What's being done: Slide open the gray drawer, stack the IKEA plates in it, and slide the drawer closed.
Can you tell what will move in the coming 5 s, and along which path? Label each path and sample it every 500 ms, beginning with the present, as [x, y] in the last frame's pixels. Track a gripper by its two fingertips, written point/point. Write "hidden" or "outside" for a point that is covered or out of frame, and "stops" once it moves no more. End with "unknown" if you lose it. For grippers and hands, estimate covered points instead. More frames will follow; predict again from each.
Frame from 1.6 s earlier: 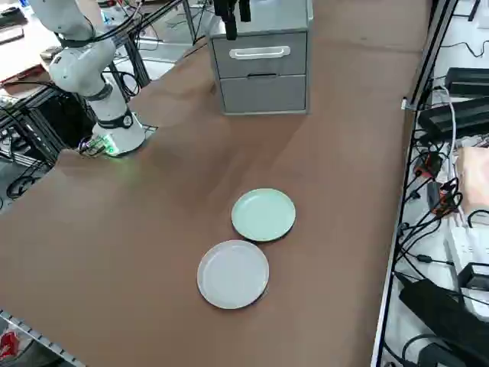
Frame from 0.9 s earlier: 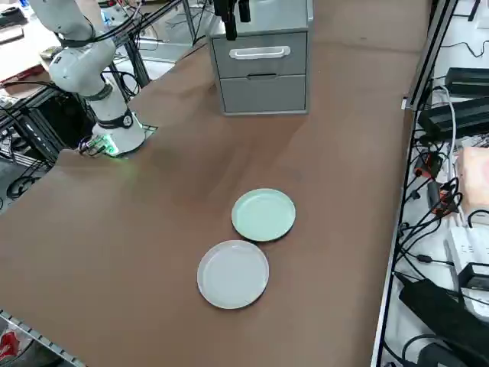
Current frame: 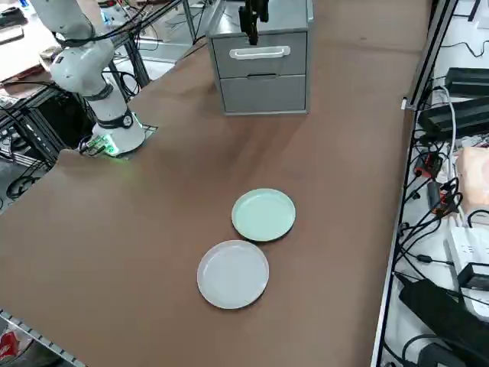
gray drawer with white handle: [260, 55] [260, 55] [260, 55] [260, 55] [260, 55] [260, 55] [260, 55] [259, 59] [257, 63] [256, 68] [254, 73]
gripper: [254, 43]/[265, 21] [256, 61]/[261, 37] [261, 68]/[264, 46] [263, 71]/[266, 48] [263, 71]/[266, 49] [265, 71]/[266, 48] [264, 77]/[266, 54] [265, 78]/[266, 55] [260, 90]/[261, 65] [252, 103]/[254, 77] [244, 116]/[246, 90]

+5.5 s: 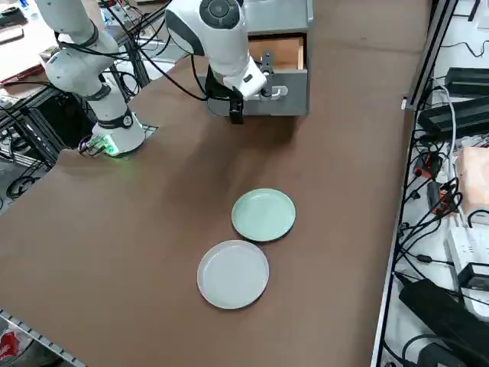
mint green plate: [264, 215] [264, 215] [264, 215] [264, 215] [264, 215] [264, 215] [264, 215] [264, 215] [265, 214] [268, 212] [266, 145]
gripper: [239, 123]/[241, 96] [240, 121]/[241, 93] [242, 125]/[246, 95] [245, 169]/[258, 141] [234, 187]/[257, 169] [226, 205]/[250, 194] [224, 224]/[246, 215] [221, 231]/[241, 222] [227, 231]/[237, 227] [240, 219]/[240, 219] [244, 183]/[244, 183]

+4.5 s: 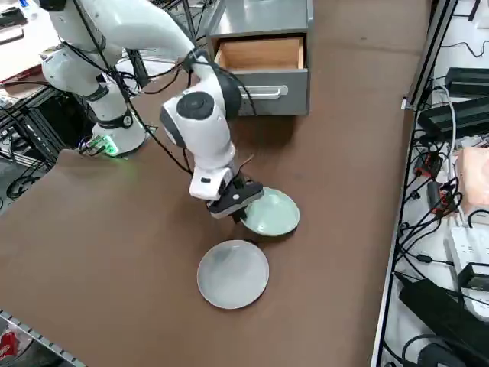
mint green plate: [268, 212] [266, 145] [265, 78] [261, 43] [256, 40] [254, 38] hidden hidden hidden hidden hidden
gripper: [240, 219]/[240, 219] [244, 183]/[244, 183] [238, 112]/[238, 112] [235, 34]/[235, 34] [238, 39]/[238, 39] [242, 50]/[242, 50] [247, 61]/[247, 61] [249, 64]/[251, 59] [249, 62]/[257, 43] [237, 87]/[251, 67] [228, 167]/[249, 143]

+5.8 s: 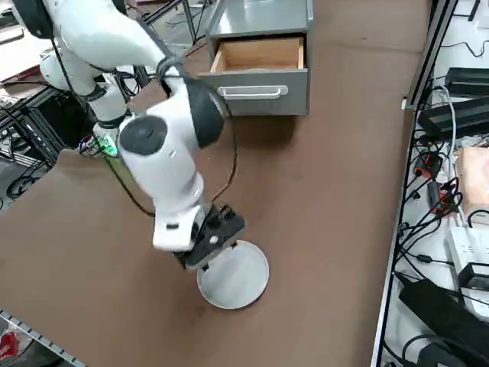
white plate: [233, 274] [233, 274] [233, 274] [233, 274] [236, 250] [241, 201] [247, 153] [247, 111] [242, 77] [237, 42] [250, 48]
gripper: [204, 267]/[234, 244] [191, 294]/[218, 276] [190, 303]/[216, 287] [196, 302]/[213, 291] [202, 299]/[210, 293] [211, 289]/[211, 289] [220, 221]/[220, 221] [225, 100]/[225, 100] [227, 42]/[227, 42] [220, 47]/[220, 47] [228, 50]/[228, 50]

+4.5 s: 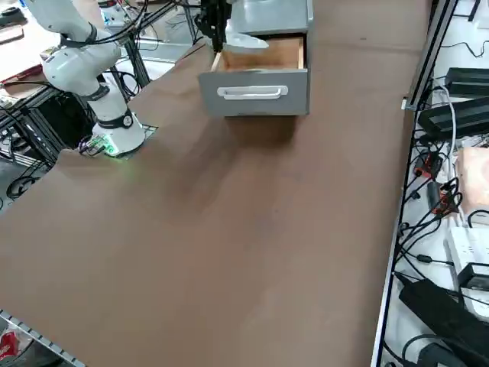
white plate: [237, 42] [250, 48] [256, 55] [261, 63] [263, 68] [261, 70] [259, 73] [258, 73] [258, 73] [258, 73] hidden
gripper: [220, 47]/[220, 47] [228, 50]/[228, 50] [236, 59]/[236, 59] [246, 68]/[246, 68] [246, 72]/[252, 69] [237, 64]/[260, 53] [228, 38]/[249, 27] [221, 46]/[238, 33] [226, 70]/[239, 53] [245, 98]/[250, 86] [253, 113]/[255, 107]

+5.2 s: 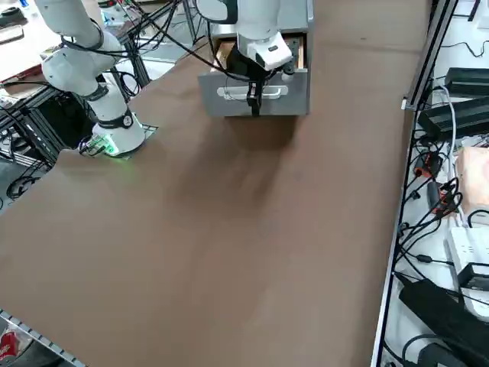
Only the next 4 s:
gray drawer with white handle: [254, 77] [254, 73] [256, 68] [258, 63] [259, 58] stops
gripper: [256, 111]/[257, 108] [262, 99]/[262, 99] [266, 85]/[266, 85] [262, 75]/[262, 75] [260, 66]/[260, 66] [261, 66]/[261, 66] [273, 69]/[274, 67] [269, 70]/[276, 56] [250, 57]/[261, 39]

